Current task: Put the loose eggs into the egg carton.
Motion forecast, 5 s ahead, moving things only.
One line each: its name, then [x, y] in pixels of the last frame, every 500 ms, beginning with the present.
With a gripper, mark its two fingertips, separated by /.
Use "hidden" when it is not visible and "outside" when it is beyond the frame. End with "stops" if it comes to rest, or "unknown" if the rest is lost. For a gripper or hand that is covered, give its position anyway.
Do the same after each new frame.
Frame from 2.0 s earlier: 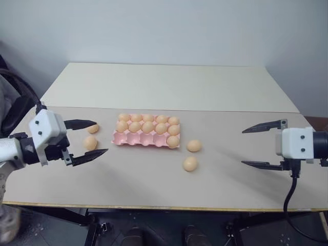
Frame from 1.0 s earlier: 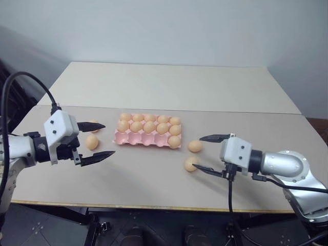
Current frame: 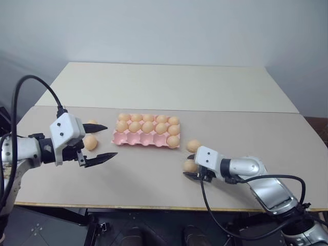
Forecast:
brown egg: [190, 166] [174, 152] [154, 134] [156, 139] [157, 139] [156, 139] [156, 140] [157, 139] [156, 139] [155, 140] hidden
brown egg: [194, 146] hidden hidden hidden [192, 146] [191, 146] [191, 145] [191, 146] [187, 142] [171, 126] [138, 131]
left gripper: [108, 128]/[118, 153] [104, 135]/[114, 160] [99, 145]/[108, 169] [98, 145]/[108, 168] [100, 140]/[110, 164] [103, 138]/[112, 162] [105, 138]/[114, 162] [105, 139]/[114, 163] [104, 142]/[113, 165] [100, 144]/[110, 167] [94, 147]/[105, 170]
right gripper: [187, 157]/[182, 173] [171, 144]/[167, 157] [152, 125]/[148, 139] [152, 121]/[149, 142] [181, 126]/[175, 150] [222, 147]/[214, 171] [217, 142]/[210, 166] [195, 137]/[191, 157] [186, 135]/[183, 149] [169, 118]/[166, 133] [139, 123]/[131, 136]

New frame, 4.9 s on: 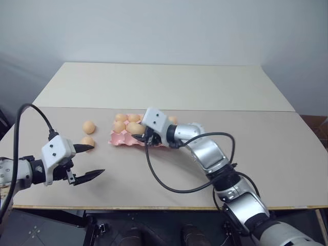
brown egg: [137, 130] [139, 136] [140, 138] [141, 138] [142, 138] [143, 138] [143, 138] stops
brown egg: [88, 144] [85, 145] [85, 145] [86, 145] [87, 145] [88, 144] [88, 143] [87, 142] [94, 133] [116, 130] [130, 134]
left gripper: [94, 147]/[105, 170] [93, 147]/[104, 170] [92, 146]/[104, 168] [89, 147]/[102, 169] [87, 147]/[101, 168] [74, 137]/[92, 150] [72, 134]/[92, 140] [79, 137]/[96, 142] [89, 128]/[104, 133] [114, 123]/[126, 131] [130, 122]/[139, 134]
right gripper: [139, 123]/[131, 135] [139, 122]/[129, 140] [155, 126]/[147, 147] [177, 138]/[172, 162] [185, 144]/[182, 169] [186, 143]/[183, 168] [187, 141]/[183, 166] [187, 140]/[182, 165] [188, 138]/[182, 163] [188, 136]/[181, 161] [189, 135]/[181, 159]

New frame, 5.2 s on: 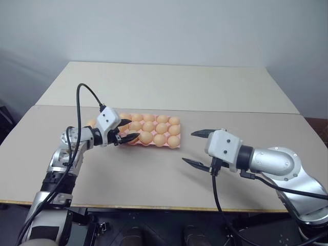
brown egg: [93, 126] [92, 126] [93, 126] [94, 126] [92, 126] [93, 126] [95, 123] [110, 125] [119, 131] [120, 136] [120, 136]
left gripper: [132, 121]/[140, 134] [107, 126]/[118, 139] [83, 130]/[97, 141] [73, 119]/[91, 127] [77, 113]/[96, 117] [86, 120]/[101, 124] [90, 116]/[104, 120] [114, 117]/[122, 124] [123, 121]/[131, 131] [115, 121]/[128, 137] [89, 136]/[102, 155]
right gripper: [191, 134]/[182, 158] [191, 135]/[182, 160] [188, 136]/[182, 162] [188, 136]/[182, 162] [190, 136]/[183, 161] [191, 135]/[183, 160] [191, 134]/[184, 159] [191, 133]/[183, 158] [193, 135]/[184, 159] [195, 136]/[187, 160] [207, 140]/[199, 165]

